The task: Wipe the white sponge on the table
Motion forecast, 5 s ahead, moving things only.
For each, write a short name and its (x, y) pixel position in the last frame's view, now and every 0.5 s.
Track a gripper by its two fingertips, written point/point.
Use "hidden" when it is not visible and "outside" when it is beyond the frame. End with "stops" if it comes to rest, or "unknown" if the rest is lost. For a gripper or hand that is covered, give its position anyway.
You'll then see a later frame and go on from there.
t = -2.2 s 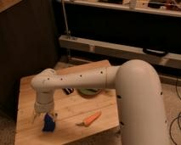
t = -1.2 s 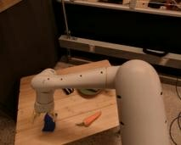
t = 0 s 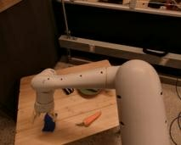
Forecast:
robot's right gripper: (52, 121)/(32, 124) (52, 120)/(31, 123) (49, 114)/(28, 118) (51, 111)/(30, 114) (56, 115)/(36, 115) (58, 120)/(40, 119) (54, 121)/(36, 121) (53, 120)/(35, 123) (55, 120)/(36, 124) (55, 121)/(37, 125) (56, 122)/(38, 126)

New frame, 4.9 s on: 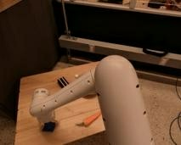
blue sponge: (50, 123) (50, 123) (50, 122) (50, 122) (51, 121) (46, 125) (52, 129) (57, 133) (67, 126) (66, 123) (63, 116)
robot's right gripper: (56, 122)/(38, 126) (55, 122)/(38, 127) (55, 123)/(39, 126) (49, 124)/(46, 125) (47, 124)/(45, 124) (42, 128)/(39, 129) (45, 135)/(43, 136) (51, 139)/(49, 140) (63, 128)/(61, 128) (62, 125)/(60, 125) (59, 118)/(57, 118)

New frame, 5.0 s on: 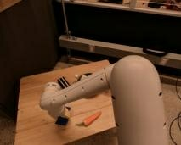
blue sponge: (63, 116) (62, 112) (56, 112) (46, 115) (45, 121) (47, 128) (52, 131) (61, 128) (69, 121) (66, 112) (59, 109)
robot's right gripper: (59, 118)/(57, 118) (58, 114)/(56, 114) (53, 111)/(51, 111) (41, 117)/(39, 118) (37, 125)/(34, 125) (41, 132)/(39, 133) (47, 137)/(44, 138) (56, 131)/(54, 131) (66, 123)/(64, 123) (63, 113)/(61, 113) (56, 111)/(54, 111)

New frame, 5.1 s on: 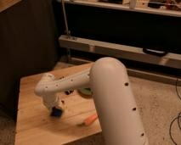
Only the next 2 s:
blue sponge: (57, 109) (47, 115) (42, 124) (46, 130) (56, 133)
robot's right gripper: (54, 111)/(52, 111) (43, 116)/(41, 117) (37, 127)/(35, 128) (42, 135)/(39, 136) (51, 138)/(48, 139)

